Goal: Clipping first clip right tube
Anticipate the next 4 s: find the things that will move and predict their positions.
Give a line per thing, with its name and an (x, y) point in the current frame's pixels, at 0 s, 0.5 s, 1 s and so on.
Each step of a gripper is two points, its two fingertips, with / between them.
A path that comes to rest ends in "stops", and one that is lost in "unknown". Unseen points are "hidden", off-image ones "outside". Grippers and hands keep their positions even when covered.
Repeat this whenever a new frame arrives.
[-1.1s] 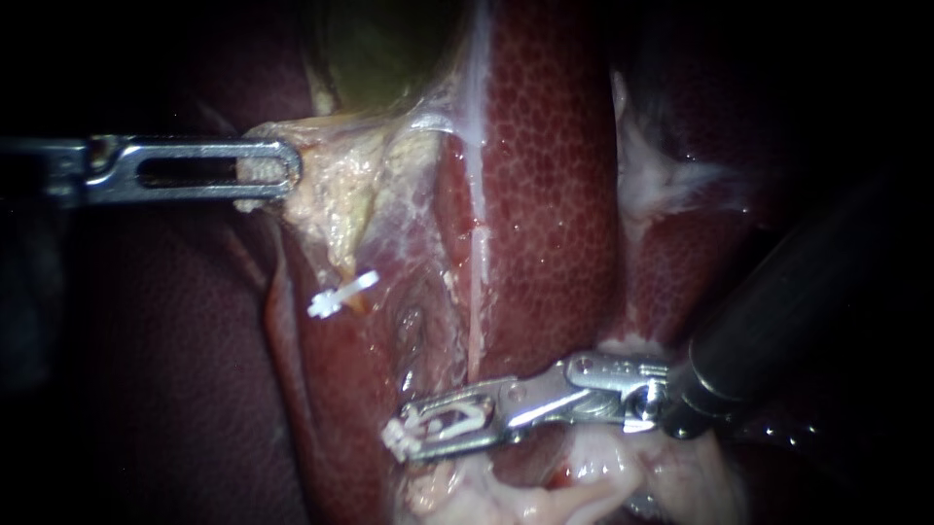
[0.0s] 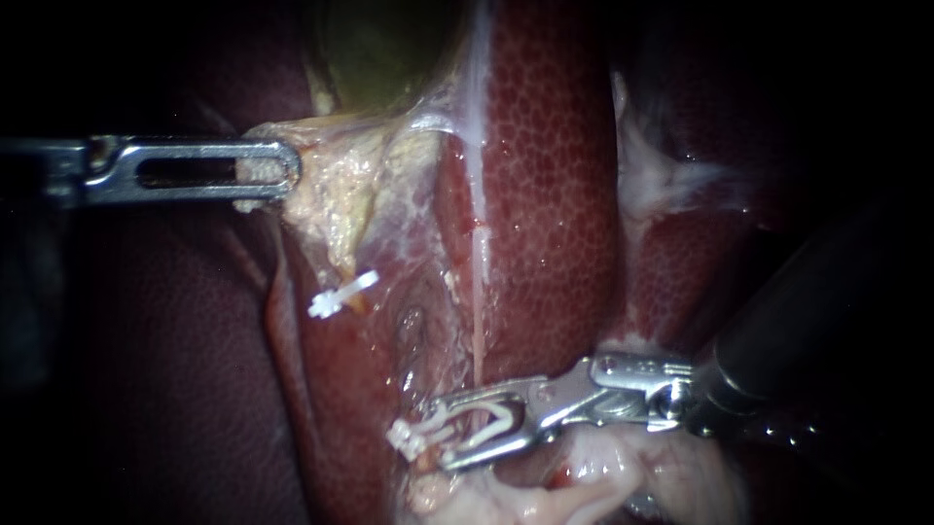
white surgical clip: (476, 421) (530, 395) (529, 385) (495, 393) (477, 403) stops
right gripper: (426, 407)/(442, 464) (485, 375)/(499, 439) (485, 363)/(498, 427) (451, 372)/(461, 438) (433, 384)/(442, 448) (425, 393)/(437, 447) (423, 399)/(434, 438) (425, 401)/(433, 427) (426, 403)/(432, 420)

